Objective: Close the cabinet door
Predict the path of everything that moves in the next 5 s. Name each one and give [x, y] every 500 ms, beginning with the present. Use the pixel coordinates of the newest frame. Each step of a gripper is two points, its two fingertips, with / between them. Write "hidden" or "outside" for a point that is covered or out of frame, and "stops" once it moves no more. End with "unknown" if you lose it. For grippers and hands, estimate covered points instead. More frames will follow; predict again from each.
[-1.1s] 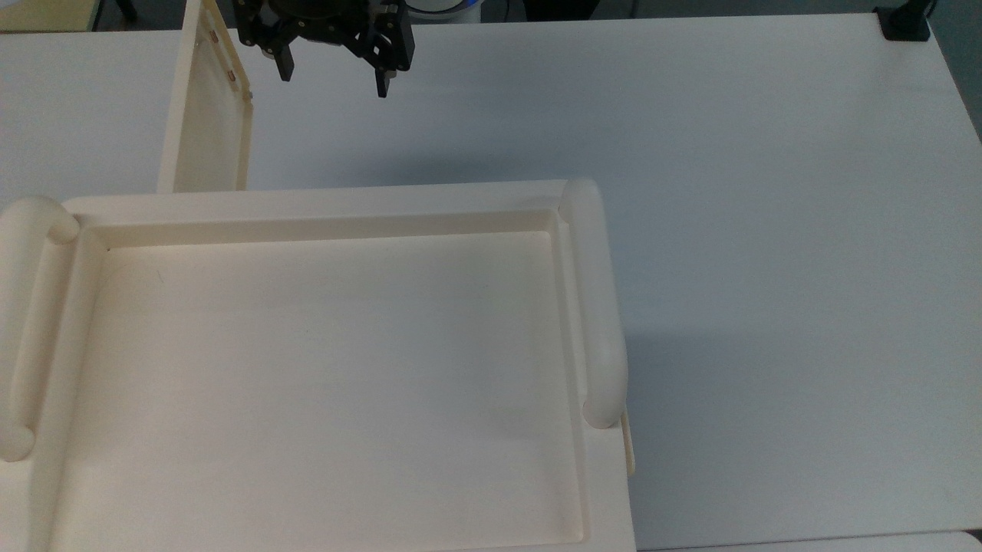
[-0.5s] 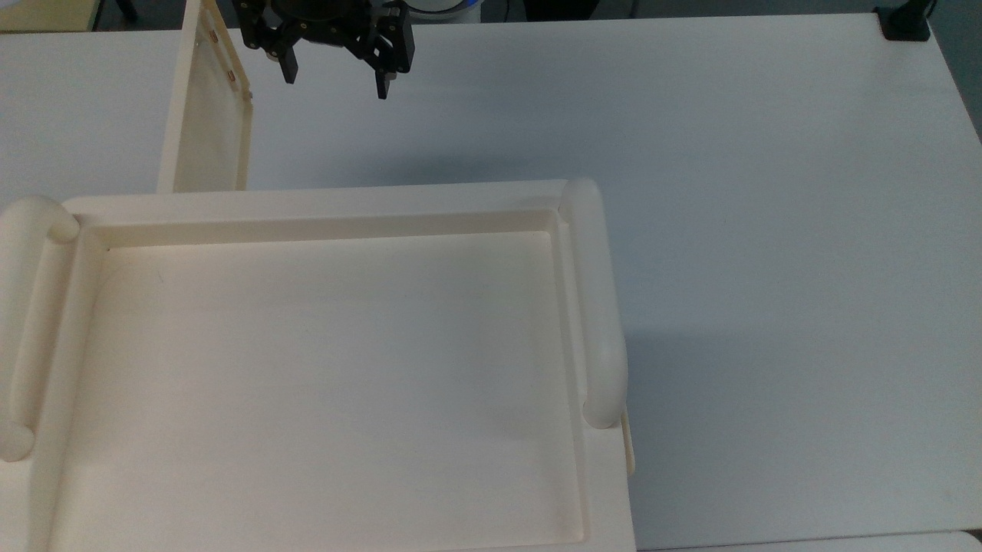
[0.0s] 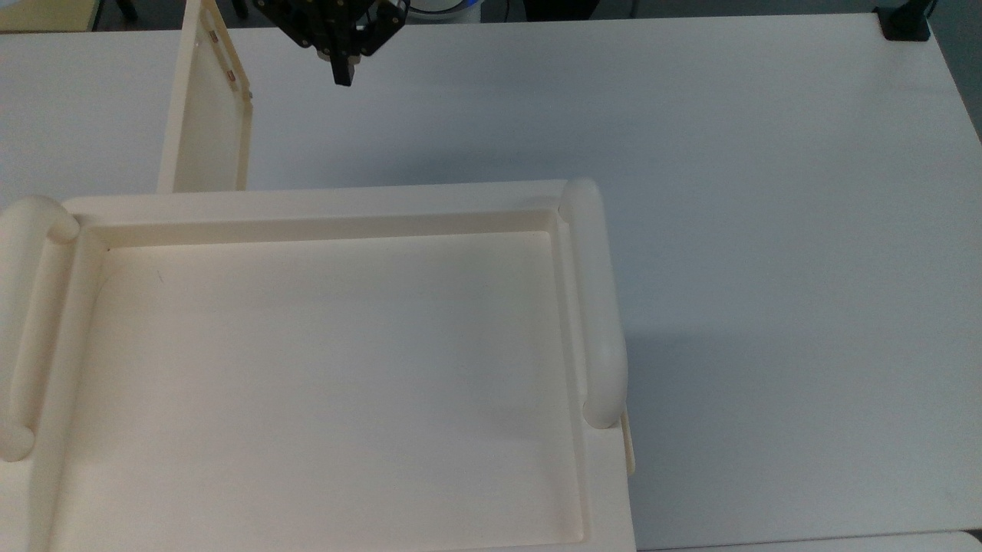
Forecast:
cream cabinet door: [210, 141] [210, 141] [210, 141] [210, 141] [245, 154] [338, 190] hidden hidden hidden hidden hidden
gripper: [342, 80]/[348, 81] [320, 26]/[321, 26] outside [129, 33]/[130, 33] [174, 63]/[175, 63] [271, 134]/[271, 134] [287, 199]/[288, 199] [294, 248]/[295, 248] [290, 252]/[291, 252] [332, 192]/[333, 192] [364, 98]/[369, 98]

